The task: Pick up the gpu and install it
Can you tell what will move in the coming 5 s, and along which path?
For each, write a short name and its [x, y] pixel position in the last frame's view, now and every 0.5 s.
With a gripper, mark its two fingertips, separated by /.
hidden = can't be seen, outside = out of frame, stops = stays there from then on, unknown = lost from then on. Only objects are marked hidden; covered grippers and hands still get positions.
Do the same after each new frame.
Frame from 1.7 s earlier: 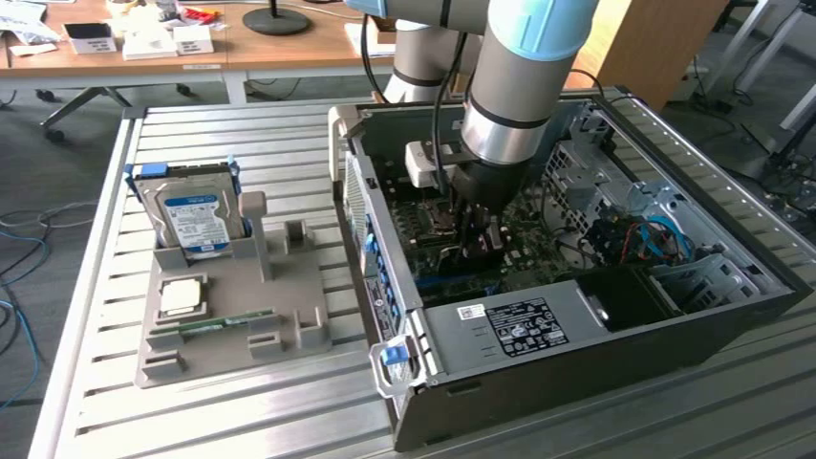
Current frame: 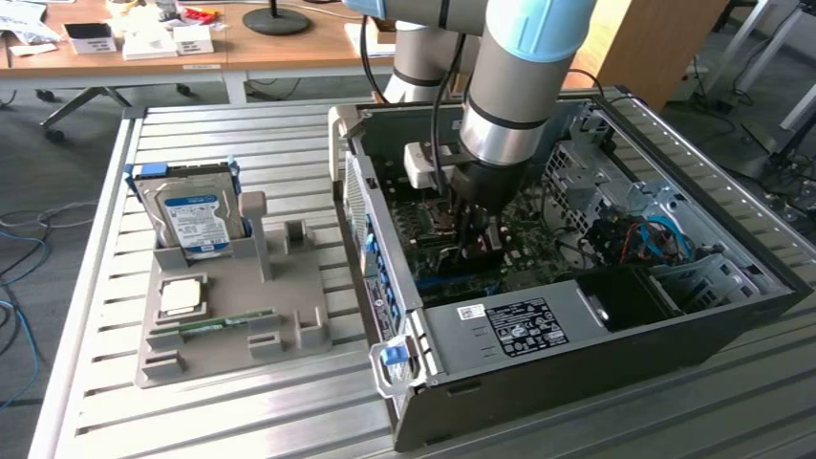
gripper: [459, 252]/[463, 262] [458, 252]/[462, 262] [457, 252]/[461, 262] [457, 252]/[461, 263] [456, 252]/[460, 263] [456, 252]/[460, 263] [454, 246]/[463, 268] [453, 239]/[466, 273] [453, 237]/[467, 273] [454, 230]/[469, 267] [455, 227]/[470, 263]

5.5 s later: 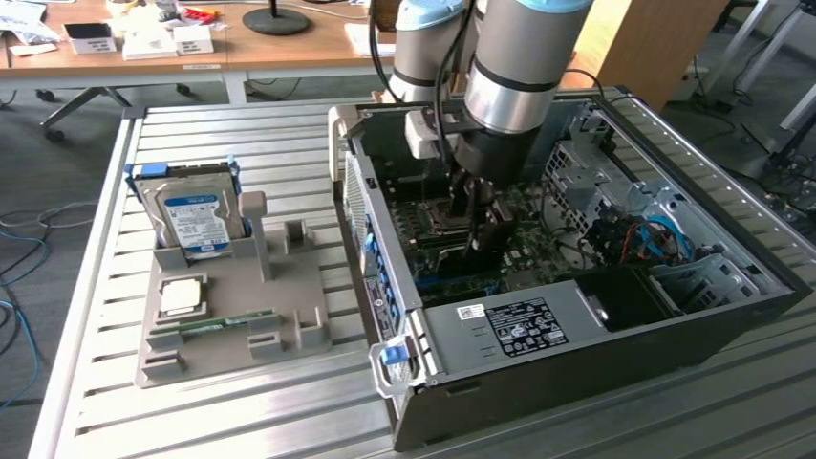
gripper: [456, 220]/[472, 257] [459, 211]/[475, 248] [461, 203]/[477, 239] [462, 198]/[479, 235] stops

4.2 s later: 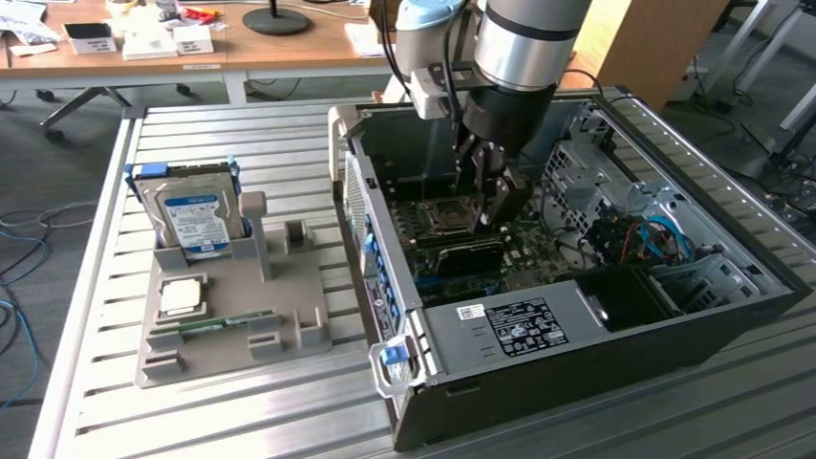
gripper: [463, 193]/[480, 230] [463, 193]/[480, 230] [463, 193]/[480, 230] [463, 193]/[480, 230] [464, 194]/[480, 229] [465, 201]/[477, 225] [468, 209]/[473, 219] [470, 213]/[471, 215] stops

